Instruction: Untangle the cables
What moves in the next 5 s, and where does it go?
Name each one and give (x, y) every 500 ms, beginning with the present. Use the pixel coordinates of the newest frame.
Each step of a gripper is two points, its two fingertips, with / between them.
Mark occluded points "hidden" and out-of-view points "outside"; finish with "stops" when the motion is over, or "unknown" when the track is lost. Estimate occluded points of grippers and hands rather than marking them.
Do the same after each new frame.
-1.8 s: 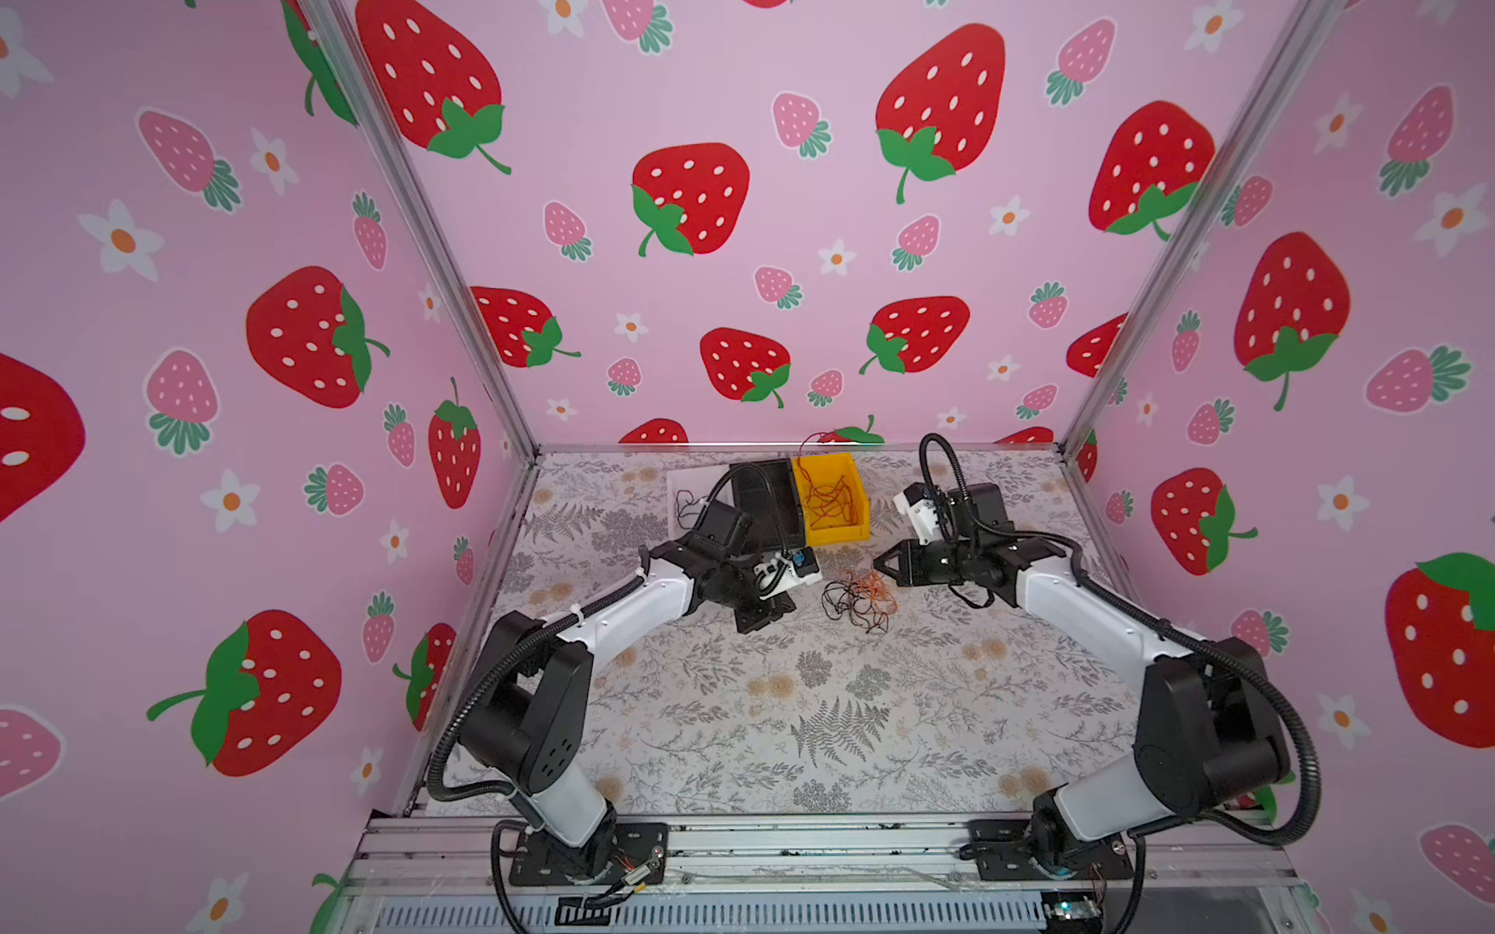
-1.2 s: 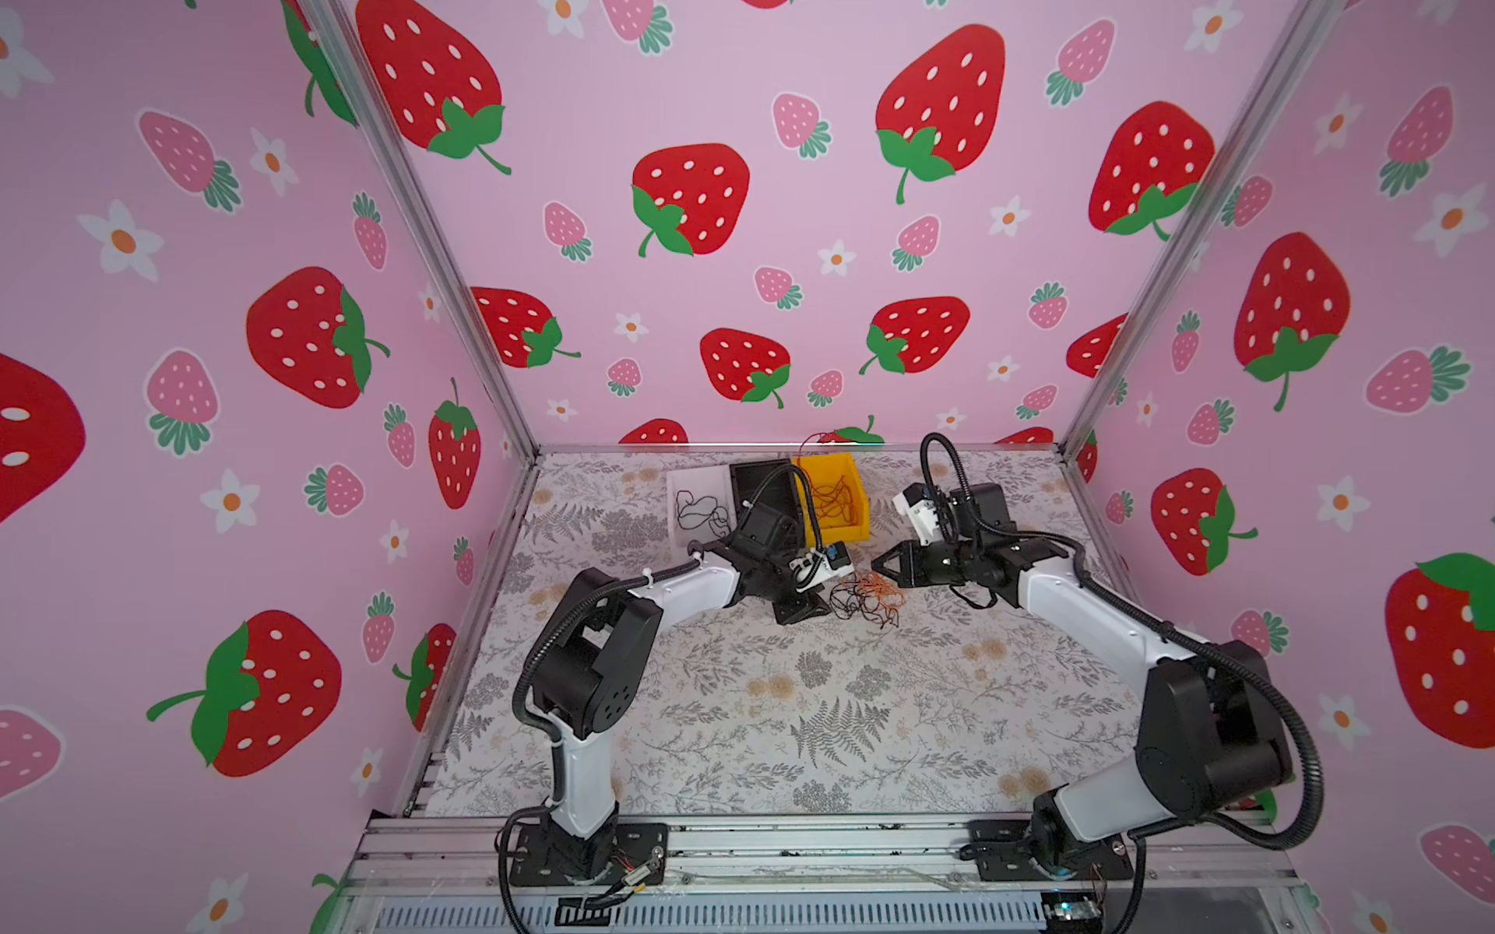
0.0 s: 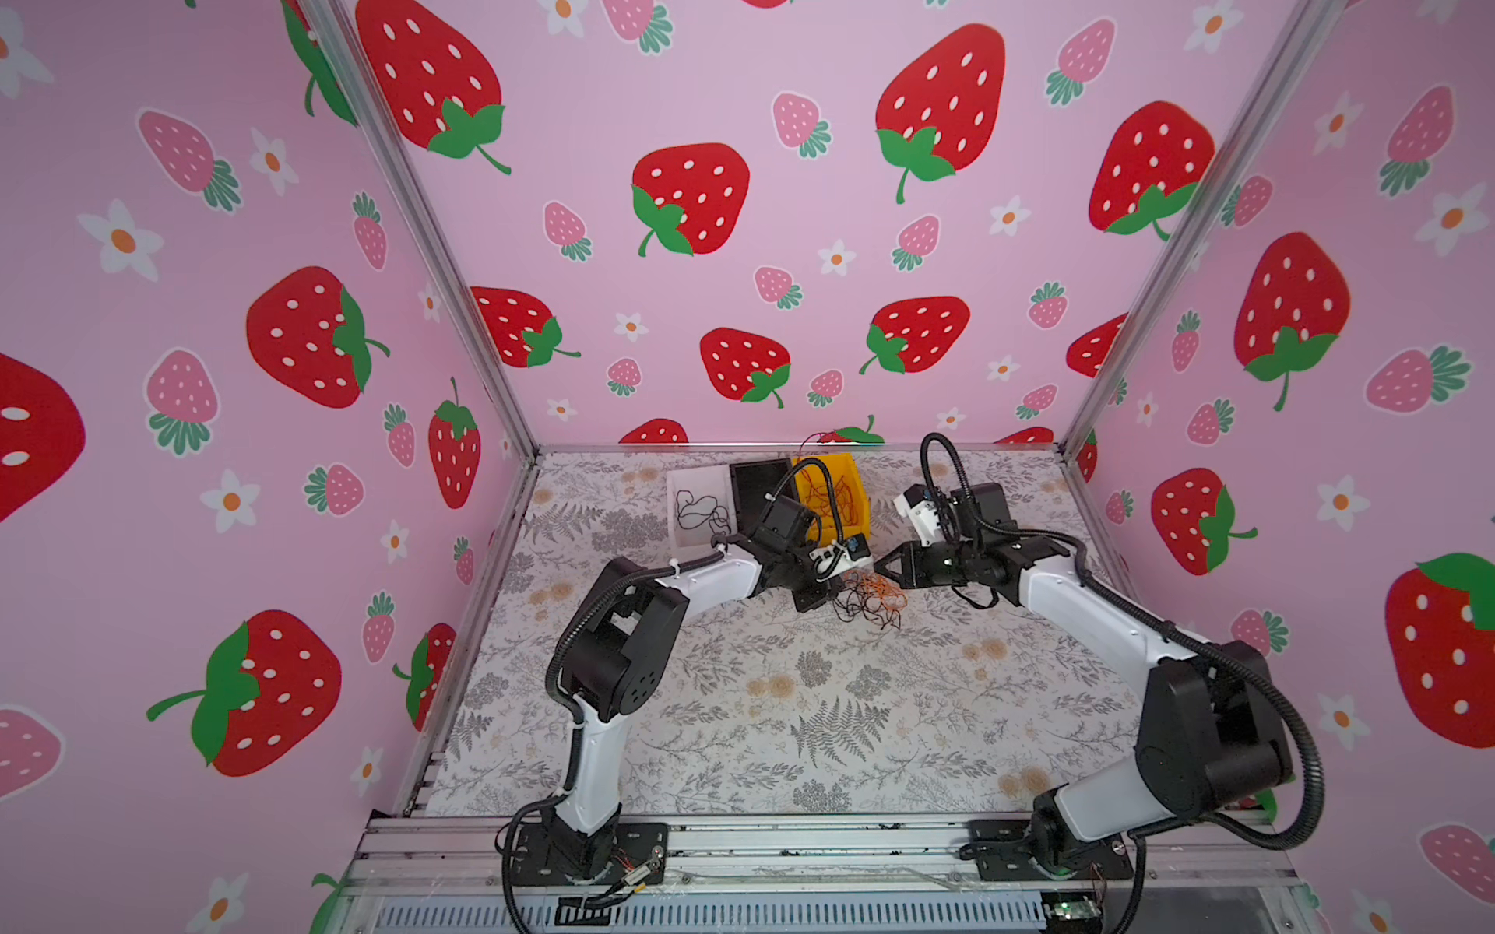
black cable: (855, 605) (811, 587) (774, 572) (765, 566) (785, 562) (797, 557) (806, 543) (793, 541) (774, 544) (756, 546) (751, 540)
black cable: (867, 609) (844, 602) (825, 598) (811, 595) (800, 588) (805, 580) (843, 573) (848, 579) (842, 587) stops
orange cable: (876, 593) (898, 593) (911, 597) (885, 607) (835, 611) (820, 605) (874, 599) (912, 600) (942, 602) (972, 605) (1000, 606)
robot's left gripper: (846, 586)/(846, 587) (816, 564)/(816, 564) (732, 519)/(733, 520) (753, 511)/(753, 511) (790, 495)/(791, 495) (800, 492)/(800, 492) (776, 477)/(776, 477) (716, 463)/(716, 463) (667, 456)/(668, 456) (655, 454)/(655, 454) (620, 431)/(620, 431)
robot's right gripper: (877, 568)/(877, 568) (964, 562)/(965, 562) (1002, 581)/(1002, 581) (969, 568)/(992, 570) (849, 615)/(872, 604) (819, 618)/(832, 609) (862, 593)/(862, 593) (947, 586)/(947, 586) (983, 582)/(984, 582) (995, 584)/(995, 584) (1018, 590)/(1018, 590)

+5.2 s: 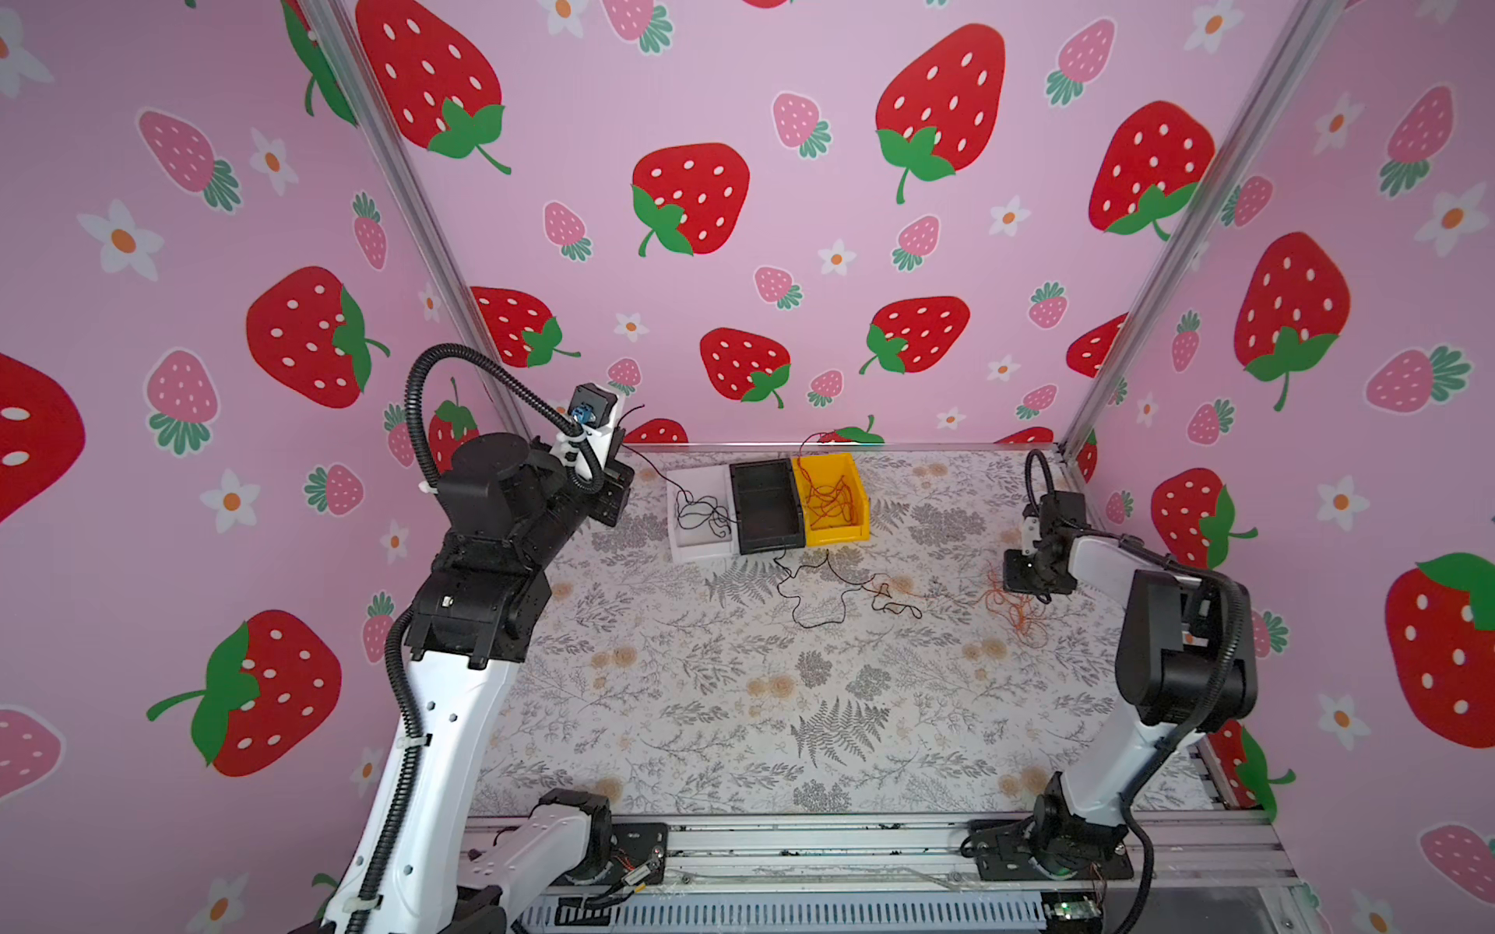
black cable: (750, 539) (752, 537) (760, 532) (761, 532) (765, 525) (771, 507) (772, 494) (763, 487) (663, 527) (667, 514) (703, 485)
black cable: (839, 598) (834, 600) (833, 601) (826, 598) (840, 590) (866, 588) (879, 586) (882, 586) (801, 607) (769, 616) (755, 620)
orange cable: (1009, 605) (969, 598) (958, 600) (958, 600) (960, 601) (981, 607) (1013, 609) (1023, 607) stops
robot's left gripper: (621, 431)/(622, 431) (667, 436)/(667, 436) (715, 432)/(715, 432) (711, 419)/(711, 420) (695, 415)/(695, 415) (681, 412)/(681, 412) (662, 405)/(663, 406) (650, 401)/(650, 401) (620, 395)/(621, 395) (659, 398)/(659, 398) (691, 368)/(692, 368)
robot's right gripper: (1017, 582)/(1018, 582) (978, 532)/(1008, 532) (850, 596)/(875, 580) (846, 612)/(869, 597) (879, 583)/(879, 583) (943, 576)/(943, 576) (963, 585)/(963, 585) (975, 575)/(976, 575) (985, 584)/(986, 584) (950, 550)/(977, 549) (837, 606)/(857, 586)

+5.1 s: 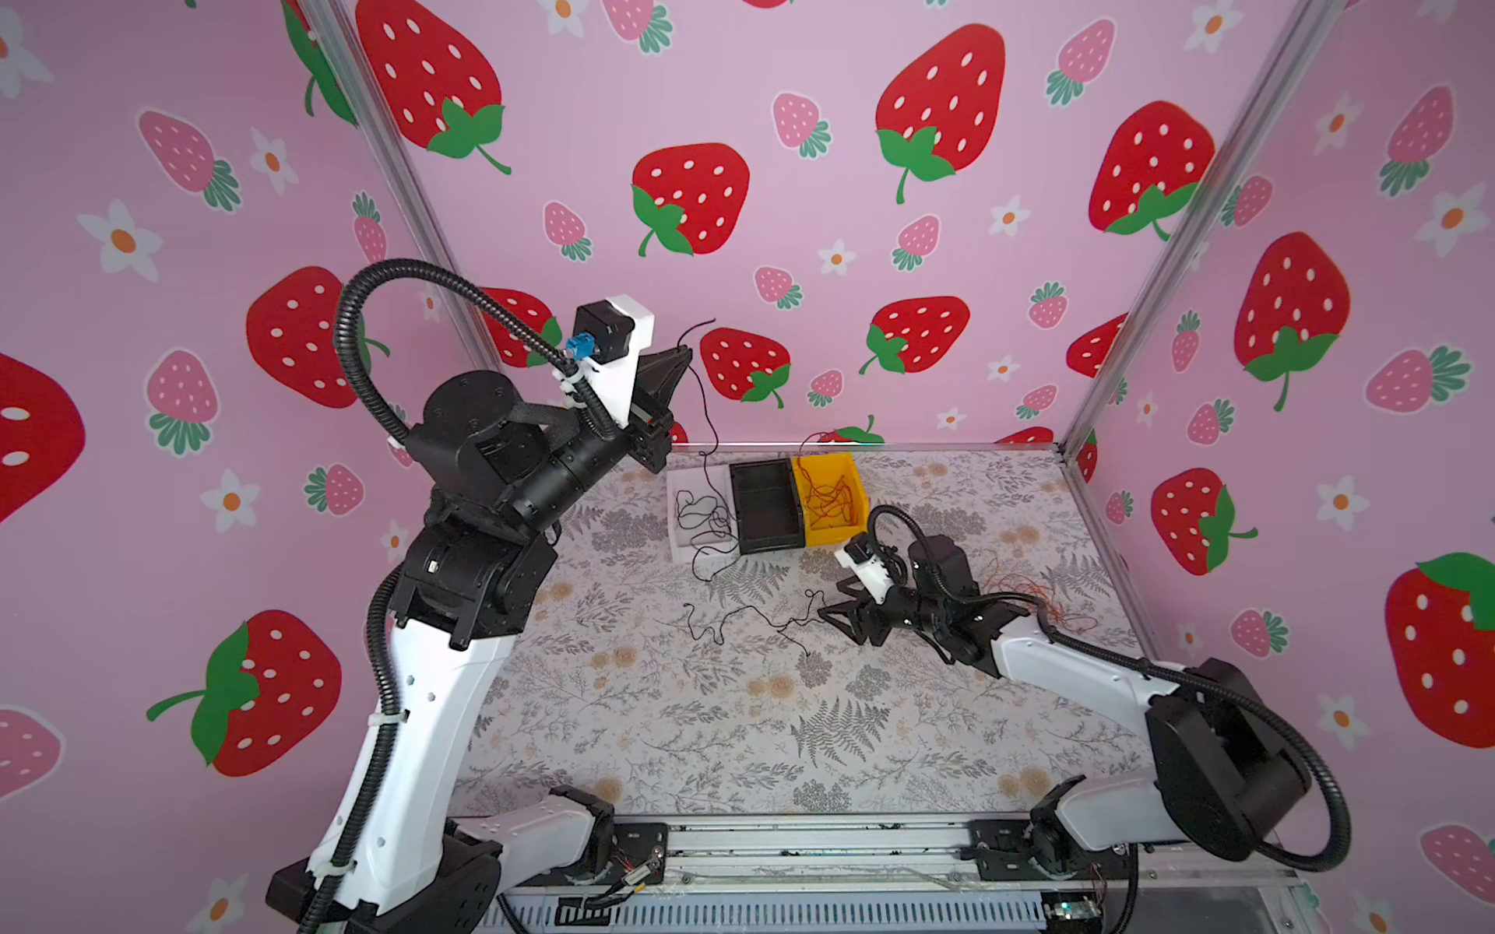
black cable: (710, 479) (766, 438) (778, 448) (789, 451) (772, 449) (718, 442) (735, 440) (705, 469) (703, 490) (703, 502) (705, 516)
robot's left gripper: (690, 355)/(690, 355) (728, 343)/(728, 343) (756, 349)/(757, 349) (773, 353)/(773, 353) (729, 330)/(729, 331) (712, 329)/(713, 329) (702, 332)/(702, 332) (691, 350)/(692, 350) (666, 371)/(666, 371) (657, 381)/(658, 381) (684, 446)/(684, 446)
robot's right gripper: (820, 611)/(839, 590) (785, 585)/(802, 561) (783, 575)/(799, 549) (791, 577)/(812, 554) (821, 608)/(856, 574) (830, 618)/(867, 586) stops

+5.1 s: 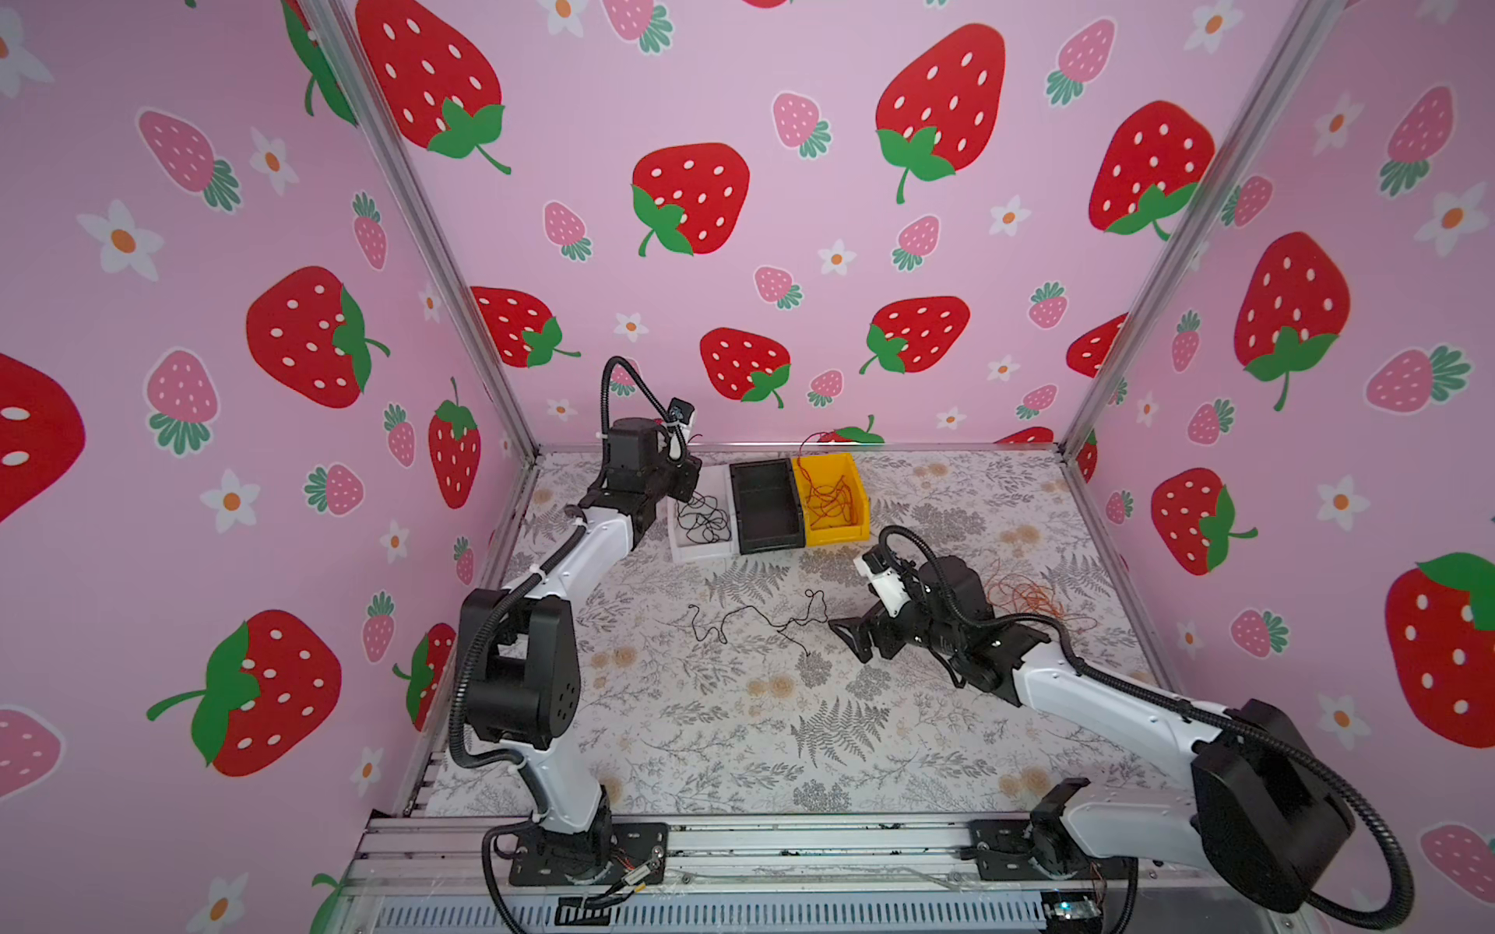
black cable: (759, 621) (759, 621) (759, 621) (759, 621) (759, 621) (757, 621) (755, 621) (757, 600) (755, 545) (724, 481) (698, 476)
robot's left gripper: (688, 452)/(688, 452) (696, 476)/(699, 477) (675, 464)/(704, 474) (663, 558)/(688, 559) (674, 615)/(701, 604) (687, 605)/(708, 594) (698, 607)/(707, 602) (699, 585)/(699, 585) (605, 461)/(606, 460) (604, 405)/(604, 405) (665, 430)/(665, 430)
robot's right gripper: (831, 621)/(869, 592) (832, 622)/(871, 592) (836, 617)/(876, 588) (824, 614)/(860, 596) (801, 651)/(822, 634) (794, 660)/(812, 645) (802, 657)/(808, 652) (828, 628)/(829, 628) (916, 571)/(917, 571) (873, 485)/(873, 485) (774, 466)/(774, 466)

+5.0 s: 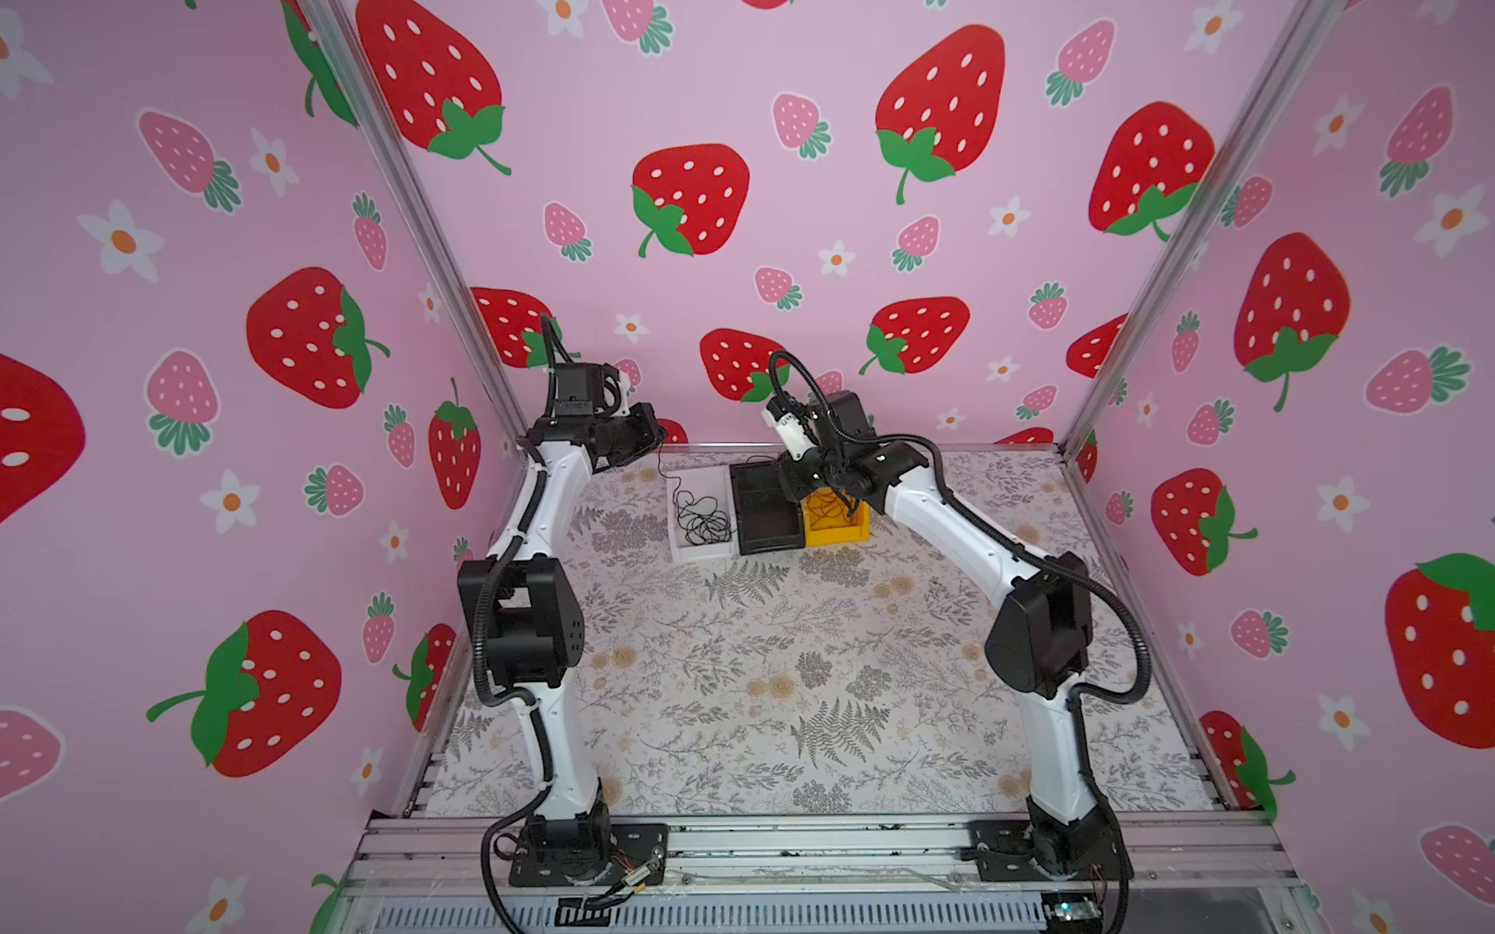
black cable: (698, 476) (690, 474) (692, 489) (699, 507) (702, 516) (703, 518) hidden hidden hidden hidden (703, 518)
orange cable: hidden (1032, 605) (1032, 605) hidden (1032, 605) (1032, 605) (1032, 604) (1032, 604) (1032, 603) (975, 580) (879, 542)
robot's left gripper: (665, 430)/(665, 430) (655, 407)/(655, 407) (661, 419)/(662, 419) (697, 439)/(697, 439) (708, 475)/(708, 475) (694, 483)/(719, 475) (690, 479)/(725, 478) (724, 499)/(752, 505) (737, 503)/(764, 510) (788, 519)/(821, 542) (811, 526)/(847, 566)
robot's right gripper: (774, 466)/(774, 466) (743, 454)/(743, 454) (728, 499)/(731, 497) (717, 504)/(747, 487) (807, 514)/(848, 496) (966, 565)/(1016, 573) (988, 568)/(1032, 578) (985, 560)/(1011, 566) (998, 568)/(999, 568) (944, 475)/(944, 475) (886, 423)/(886, 423)

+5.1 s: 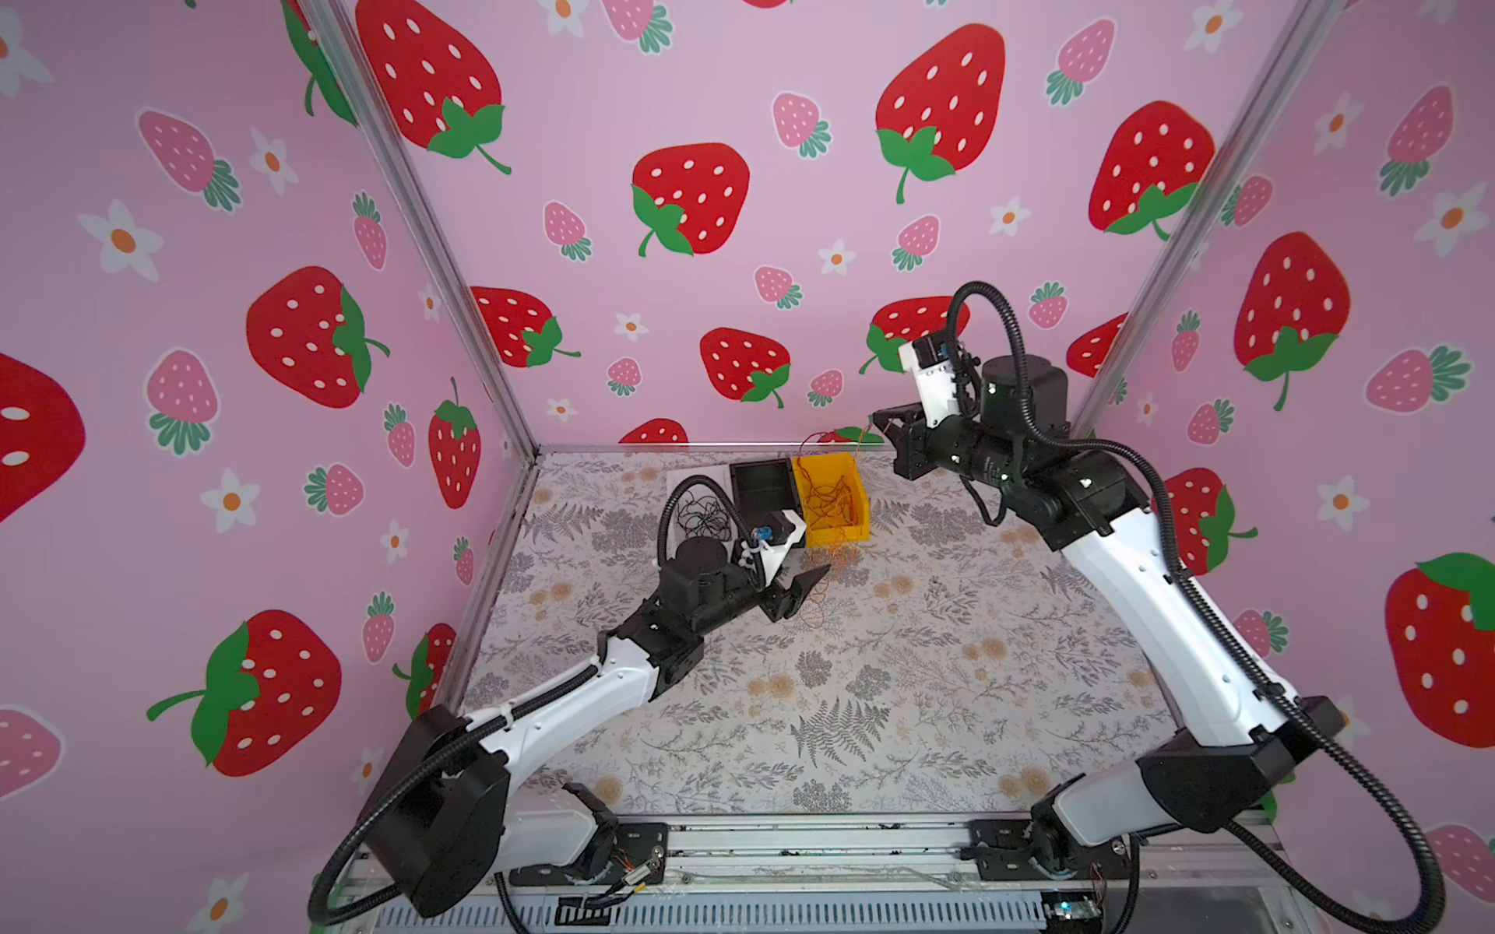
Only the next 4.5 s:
orange cable: (860, 535) (840, 548) (834, 558) (832, 563) (830, 572) (843, 570) (806, 561) (764, 572) (771, 598) (764, 584)
robot's left gripper: (800, 532)/(829, 565) (785, 563)/(801, 593) (809, 556)/(825, 586) (798, 540)/(815, 578) (802, 545)/(813, 587) (814, 562)/(816, 569) (799, 554)/(799, 555) (694, 536)/(695, 536) (663, 544)/(663, 545) (587, 542)/(587, 542)
robot's right gripper: (877, 418)/(877, 418) (854, 433)/(854, 433) (854, 421)/(855, 421) (855, 418)/(855, 418) (852, 440)/(852, 440) (861, 445)/(861, 445) (930, 430)/(931, 430) (1041, 463)/(1041, 463) (1032, 501)/(1032, 501) (1064, 538)/(1064, 538)

